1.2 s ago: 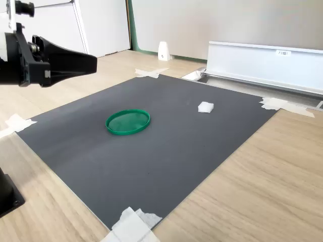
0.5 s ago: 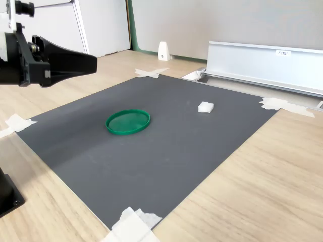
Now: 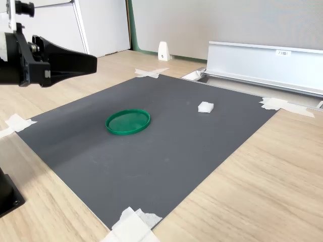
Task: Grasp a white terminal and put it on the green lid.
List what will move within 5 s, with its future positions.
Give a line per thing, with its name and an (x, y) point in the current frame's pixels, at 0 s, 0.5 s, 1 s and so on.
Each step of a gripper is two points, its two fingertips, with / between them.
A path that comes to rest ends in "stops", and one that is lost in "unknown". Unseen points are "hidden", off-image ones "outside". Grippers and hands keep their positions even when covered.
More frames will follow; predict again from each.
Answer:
black robot gripper: (96, 64)/(97, 66) (96, 64)/(97, 66) (104, 61)/(106, 62) (112, 59)/(116, 59) (135, 70)/(147, 71) (158, 81)/(177, 84) (181, 92)/(208, 96) (191, 101)/(219, 106) (193, 107)/(220, 112) (195, 108)/(221, 113) (198, 109)/(219, 113)

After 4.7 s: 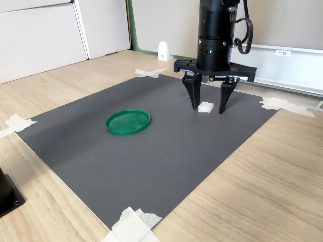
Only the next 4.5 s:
white terminal block: (206, 107) (208, 107) (176, 82) (125, 88) (121, 109) (126, 115) (128, 117) stops
black robot gripper: (195, 108)/(221, 113) (200, 110)/(218, 113) (168, 85)/(184, 87) (117, 91)/(134, 93) (113, 112)/(130, 113) (119, 118)/(134, 119) (117, 117)/(139, 120) (129, 55)/(143, 56) (138, 8)/(145, 8) outside

